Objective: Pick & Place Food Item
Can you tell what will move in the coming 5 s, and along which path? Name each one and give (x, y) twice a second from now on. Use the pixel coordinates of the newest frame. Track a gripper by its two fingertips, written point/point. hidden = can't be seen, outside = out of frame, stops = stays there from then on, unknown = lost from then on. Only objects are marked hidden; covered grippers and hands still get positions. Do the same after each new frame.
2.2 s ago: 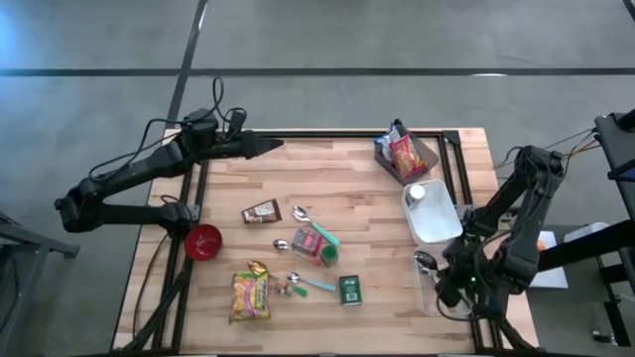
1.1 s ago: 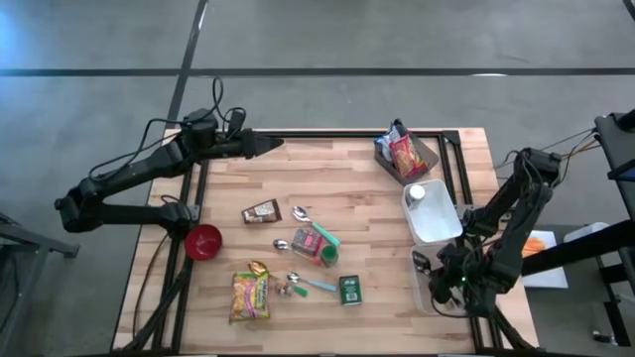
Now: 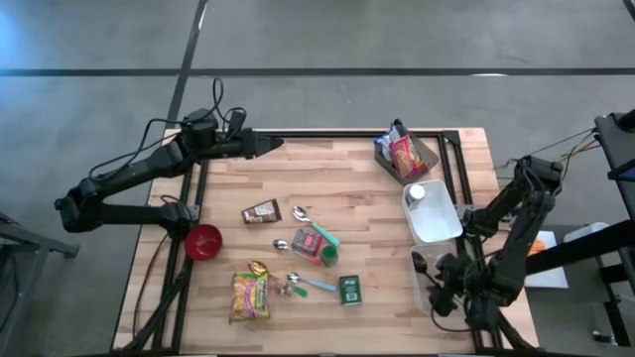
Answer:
brown and orange food packet: (262, 212) (262, 212) (262, 212) (262, 212) (264, 213) (268, 215) (271, 218) (280, 220) (295, 218) (306, 218) (311, 220)
robot's left gripper: (282, 144)/(284, 142) (274, 166)/(280, 164) (245, 204)/(255, 211) (248, 215)/(253, 230) (243, 212)/(247, 227) (253, 215)/(255, 226) (254, 224)/(254, 226) (263, 228)/(264, 230) (290, 231)/(289, 233) (298, 233)/(297, 234) (303, 237)/(302, 239)
robot's right gripper: (427, 289)/(435, 278) (429, 268)/(439, 256) (421, 260)/(431, 248) (421, 259)/(431, 246) (421, 259)/(431, 247) (421, 259)/(431, 248) (420, 259)/(431, 247) (411, 254)/(419, 239) (386, 232)/(387, 210) (351, 217)/(348, 195) (326, 218)/(322, 197)

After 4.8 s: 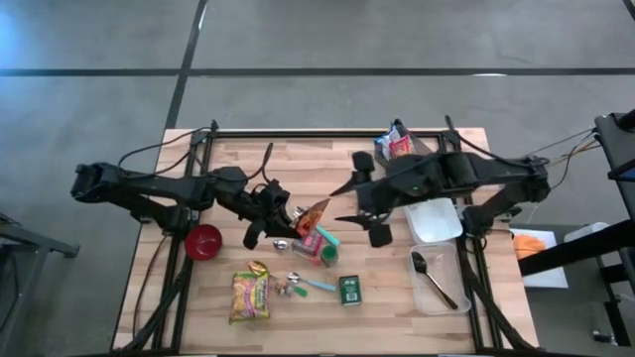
brown and orange food packet: (311, 218) (312, 221) (310, 218) (313, 208) (355, 188) (398, 177) (418, 179) (424, 184) (426, 189) hidden hidden
robot's left gripper: (302, 235)/(301, 237) (303, 237)/(302, 239) (304, 233)/(303, 235) (308, 226)/(301, 237) (309, 219)/(305, 230) (308, 216)/(305, 226) (304, 211)/(300, 222) stops
robot's right gripper: (335, 218)/(331, 197) (321, 223)/(316, 205) (316, 212)/(316, 211) (319, 204)/(319, 204) (357, 185)/(357, 185) (402, 181)/(402, 180) (434, 184)/(434, 184) (443, 196)/(443, 196) (440, 194)/(440, 194) (432, 190)/(432, 190) (429, 192)/(429, 192)

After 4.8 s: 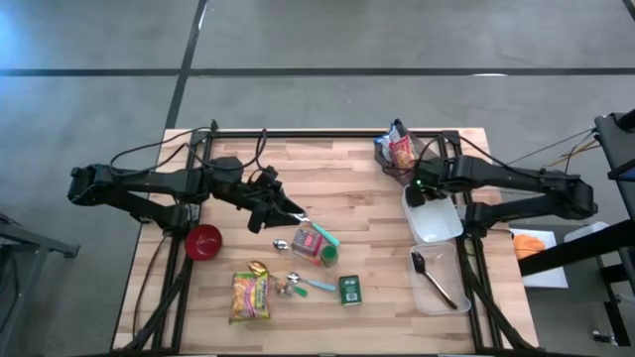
robot's left gripper: (303, 213)/(300, 223) (303, 213)/(300, 223) (303, 213)/(300, 223) (303, 213)/(300, 223) (299, 217)/(299, 226) (294, 218)/(296, 230) (285, 222)/(288, 234) (271, 227)/(275, 240) (264, 229)/(268, 243) (258, 232)/(262, 246) (258, 233)/(262, 247)
robot's right gripper: (430, 191)/(430, 191) (426, 192)/(426, 192) (427, 193)/(427, 193) (423, 196)/(431, 192) (427, 199)/(441, 193) (420, 193)/(434, 187) (395, 207)/(401, 192) (360, 238)/(358, 220) (339, 257)/(335, 239) (330, 266)/(326, 248) (334, 263)/(328, 246)

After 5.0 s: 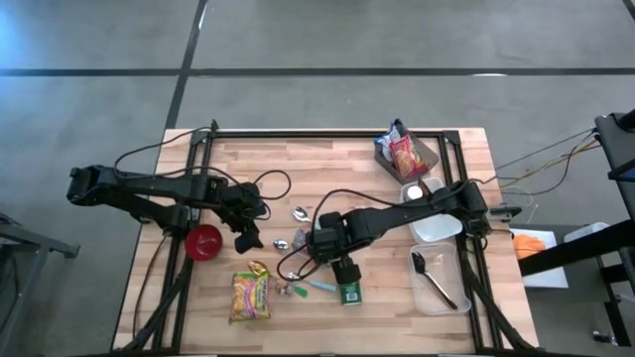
robot's left gripper: (258, 233)/(262, 247) (258, 235)/(261, 248) (258, 235)/(261, 248) (257, 235)/(261, 249) (258, 235)/(261, 249) (265, 234)/(267, 248) (267, 234)/(270, 247) (267, 234)/(270, 247) (268, 233)/(271, 246) (272, 232)/(274, 245) (273, 230)/(275, 243)
robot's right gripper: (334, 263)/(328, 246) (331, 261)/(326, 244) (331, 259)/(327, 246) (332, 258)/(329, 245) (346, 239)/(347, 226) (377, 222)/(384, 212) (414, 207)/(426, 202) (423, 206)/(435, 203) (420, 207)/(433, 206) (416, 209)/(428, 209) (412, 211)/(425, 210)

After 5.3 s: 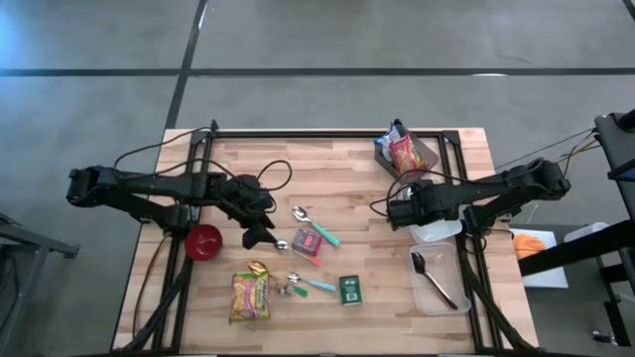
teal-handled spoon: (316, 226) (316, 226) (316, 226) (316, 226) (316, 226) (316, 226) (316, 226) (316, 226) (315, 227) (322, 218) (338, 213)
robot's right gripper: (412, 210)/(425, 210) (411, 211)/(425, 210) (407, 212)/(421, 211) (401, 214)/(424, 213) (372, 209)/(387, 196) (343, 236)/(350, 224) (330, 249)/(335, 237) (328, 243)/(332, 231) (332, 232)/(333, 229) (334, 230)/(335, 227) (349, 224)/(352, 222)

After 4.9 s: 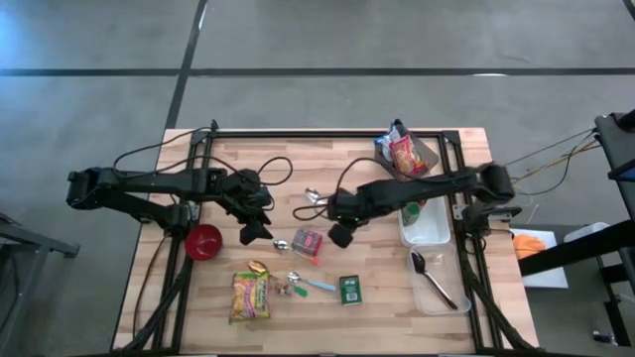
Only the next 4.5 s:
teal-handled spoon: (329, 209) (370, 230) (404, 248) (421, 264) (431, 274) (431, 274) (431, 276) (430, 278) stops
robot's left gripper: (270, 224)/(272, 238) (270, 225)/(274, 237) (270, 225)/(275, 235) (272, 224)/(277, 234) (272, 224)/(278, 234) (271, 225)/(279, 233) (271, 225)/(279, 233) (271, 225)/(279, 232) (271, 226)/(279, 233) (288, 221)/(291, 236)
robot's right gripper: (344, 223)/(346, 220) (384, 249)/(387, 247) (416, 271)/(419, 269) (435, 288)/(437, 286) (454, 292)/(456, 290) (448, 294)/(449, 291) (441, 295)/(443, 292) (438, 301)/(446, 290) (439, 308)/(449, 295) (442, 291)/(455, 278)

